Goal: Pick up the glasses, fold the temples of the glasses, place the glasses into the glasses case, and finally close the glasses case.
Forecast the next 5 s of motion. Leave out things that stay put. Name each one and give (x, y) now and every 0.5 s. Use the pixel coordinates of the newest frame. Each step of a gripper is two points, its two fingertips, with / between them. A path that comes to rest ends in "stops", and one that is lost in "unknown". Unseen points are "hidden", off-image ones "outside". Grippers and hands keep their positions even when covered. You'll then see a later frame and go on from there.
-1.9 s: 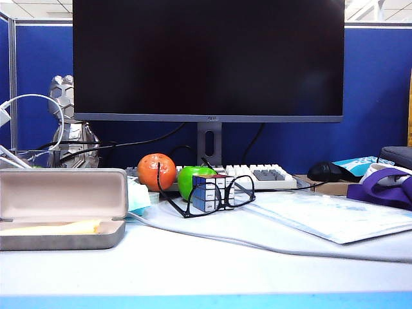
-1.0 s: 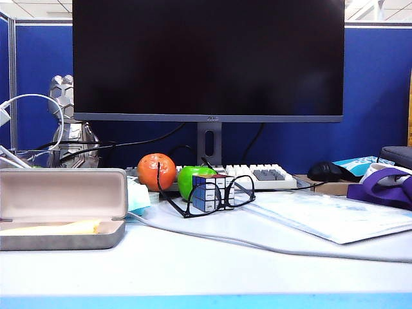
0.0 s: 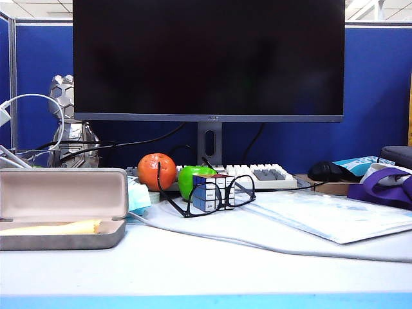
black-framed glasses: (209, 192) (209, 192) (209, 192) (209, 192) (209, 192) (212, 192) (220, 171) (220, 97) hidden hidden hidden
right gripper: outside (257, 66)/(261, 70) (247, 109)/(255, 114) (235, 150)/(249, 154) (233, 168)/(249, 171) (244, 184)/(253, 188) (246, 169)/(250, 173) (245, 97)/(248, 100) outside outside outside

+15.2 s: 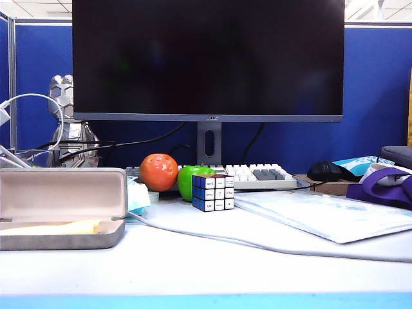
black-framed glasses: hidden hidden hidden (156, 53) (138, 84) (126, 97) (114, 111) (127, 92) (127, 92) (126, 90) (123, 75)
left gripper: outside outside outside (142, 59)/(145, 53) (118, 84)/(123, 80) (105, 96)/(110, 91) (93, 107)/(97, 103) (111, 94)/(114, 89) (111, 94)/(114, 89) (112, 94)/(116, 90) (120, 90)/(124, 86)
right gripper: outside outside outside outside outside outside outside (113, 16)/(126, 29) (99, 31)/(115, 44) (115, 49)/(131, 56) (111, 45)/(128, 53)

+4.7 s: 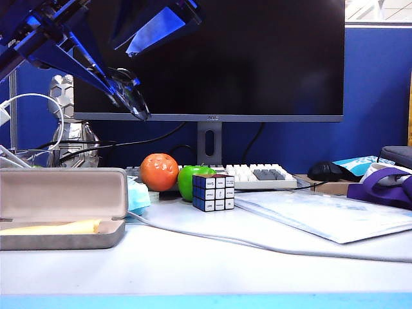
black-framed glasses: (124, 89) (122, 65) (123, 61) (125, 58) (132, 50) (140, 56) (161, 61) (160, 55) (126, 64) (104, 110) (80, 124)
left gripper: (113, 95)/(117, 90) (126, 87)/(129, 82) (127, 85)/(131, 81) (129, 83)/(133, 79) (135, 73)/(140, 66) (129, 77)/(140, 52) (128, 69)/(145, 38) (79, 85)/(93, 69) (38, 104)/(45, 98) (14, 94)/(19, 91) outside
right gripper: (112, 48)/(128, 55) (111, 44)/(128, 52) (121, 44)/(136, 53) (131, 49)/(148, 58) (127, 56)/(148, 63) (134, 60)/(144, 64) (159, 65)/(164, 68) (160, 55)/(164, 58) (127, 70)/(131, 74) (107, 119)/(112, 122) (86, 134)/(90, 137)

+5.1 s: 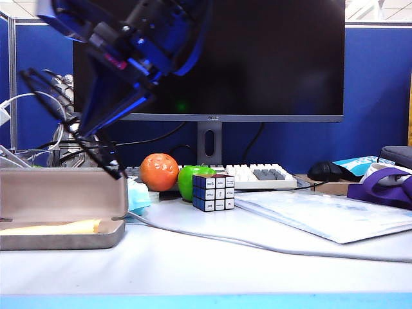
black-framed glasses: (73, 124) (62, 165) (53, 182) (49, 191) (62, 194) (91, 206) (118, 227) (122, 226) (122, 230) stops
grey glasses case: (59, 209) (59, 209) (59, 209) (60, 209) (68, 209) (90, 211) (119, 212) (123, 212) stops
left gripper: outside outside outside outside outside outside outside outside outside (8, 71)/(13, 66) (19, 107)/(26, 103)
right gripper: (79, 133)/(83, 136) (66, 174)/(71, 177) (60, 192)/(64, 195) (52, 205)/(57, 208) (67, 207)/(72, 209) (97, 218)/(102, 219) (125, 236)/(128, 240) (144, 232)/(147, 240) (140, 167)/(142, 172) (156, 117)/(159, 122) (143, 145)/(147, 150)

